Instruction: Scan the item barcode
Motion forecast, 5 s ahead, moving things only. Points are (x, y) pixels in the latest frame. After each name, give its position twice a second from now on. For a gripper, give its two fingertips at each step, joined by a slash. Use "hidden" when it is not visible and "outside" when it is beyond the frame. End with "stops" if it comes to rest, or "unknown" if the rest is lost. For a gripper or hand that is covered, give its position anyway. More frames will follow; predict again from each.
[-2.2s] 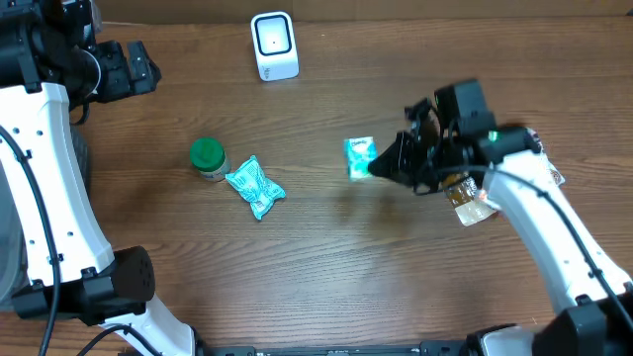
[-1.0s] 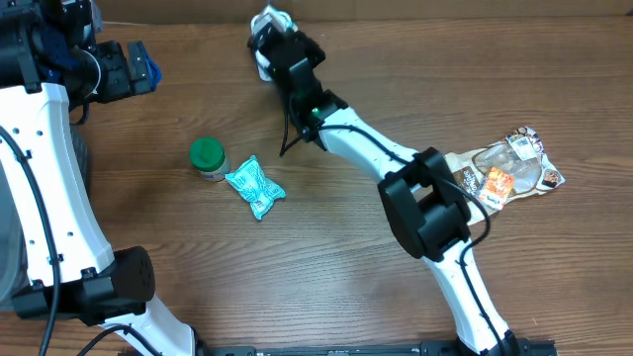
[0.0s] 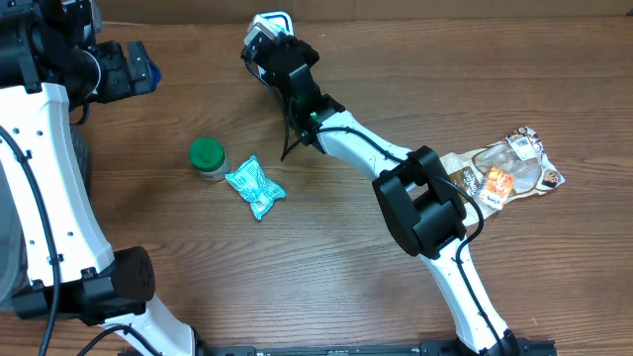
small teal tissue pack: (273, 35) (277, 28) (277, 29) (309, 20) (432, 97) (482, 144) (502, 175) (506, 179) stops
robot's right gripper: (284, 34)/(284, 34) (293, 27)/(293, 27) (286, 30)/(286, 30) (319, 27)/(319, 27) (461, 122)/(461, 122) (502, 173)/(502, 174) (507, 180)/(512, 184) (500, 164)/(527, 185) (419, 129)/(447, 140) (316, 144)/(343, 148) (272, 176)/(279, 175)

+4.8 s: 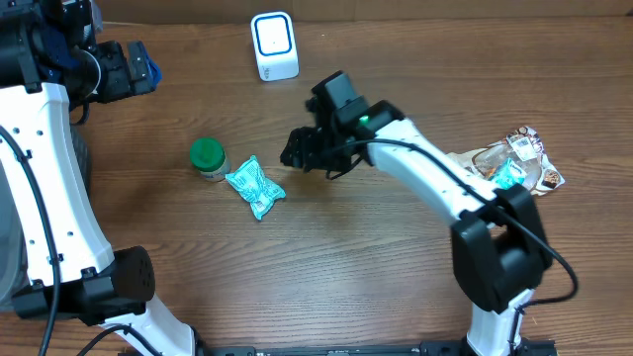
teal wipes packet: (255, 187) (255, 187) (254, 188) (273, 190) (311, 195) (314, 195) (311, 186) (311, 185) (312, 186) (314, 188) (318, 188)
robot's right gripper: (286, 160)/(312, 161) (259, 182)/(259, 182) (263, 193)/(263, 193) (287, 190)/(287, 190) (300, 177)/(308, 177) (283, 176)/(291, 175) (340, 156)/(345, 156) (338, 154)/(338, 154) (304, 178)/(304, 178) (302, 188)/(313, 186) (291, 188)/(322, 184)

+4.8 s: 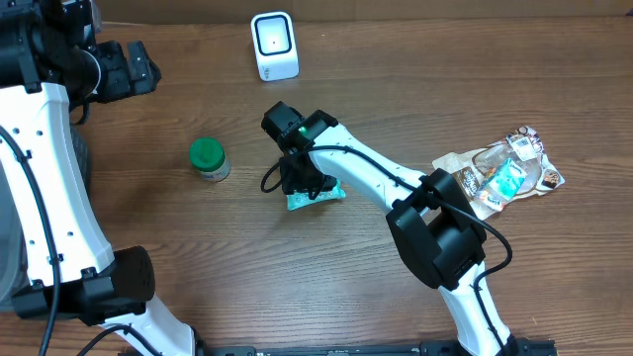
teal wipes packet: (315, 189) (326, 188) (332, 187) (332, 186) (332, 186) (332, 186) (330, 187) (321, 169) (335, 117) (333, 121) (333, 115)
robot's right gripper: (295, 188)/(318, 185) (288, 192)/(331, 184) (289, 175)/(334, 164) (364, 136)/(406, 134) (367, 155)/(401, 155) (334, 184)/(357, 181) (344, 186)/(347, 186) (337, 168)/(338, 168) (353, 128)/(354, 128) stops

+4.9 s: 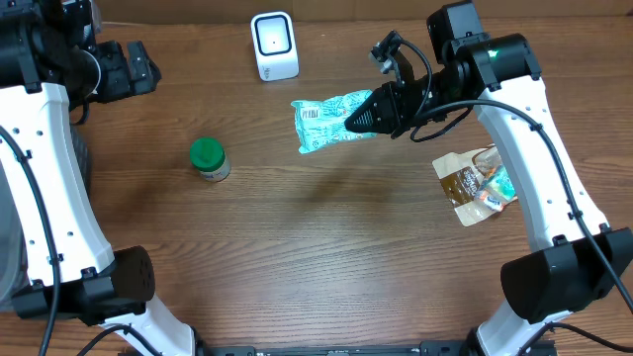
teal wipes packet: (333, 121) (331, 95) (330, 79) hidden (295, 10) hidden hidden hidden hidden (459, 146) (446, 169)
robot's right gripper: (353, 130)/(353, 130) (356, 125)/(356, 125) (344, 42)/(344, 42) outside outside (297, 4)/(297, 4) (297, 4)/(297, 4) outside (460, 93)/(460, 93) (471, 144)/(471, 144) (468, 169)/(481, 171)

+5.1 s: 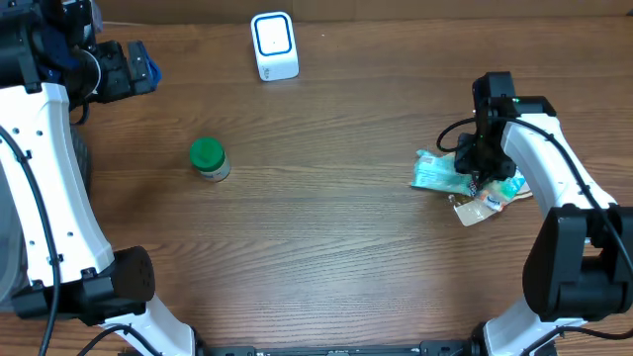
teal wipes packet: (443, 174) (435, 176) (427, 177) (418, 179) stops
robot's right gripper: (467, 169)/(487, 172) (476, 167)/(501, 173) (447, 129)/(470, 131) (446, 190)/(493, 176) (450, 173)/(501, 158) (441, 167)/(500, 138) (432, 201)/(487, 177) (432, 209)/(486, 189) (424, 214)/(473, 196) stops

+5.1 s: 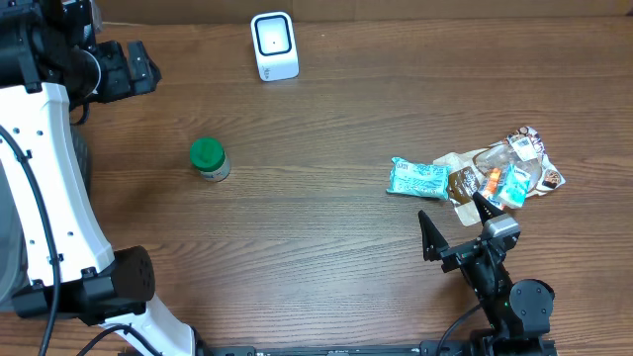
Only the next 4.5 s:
small teal tissue pack: (515, 186) (515, 186) (515, 186) (520, 192) (522, 197) (523, 202) (524, 206) stops
robot's left gripper: (92, 94)/(152, 78) (153, 82)/(220, 83) (152, 89)/(224, 97) (167, 51)/(238, 62) (186, 101)/(248, 115) (178, 162)/(237, 175) (170, 186)/(231, 197) (173, 195)/(231, 205) (184, 204)/(238, 215) (184, 204)/(238, 215)

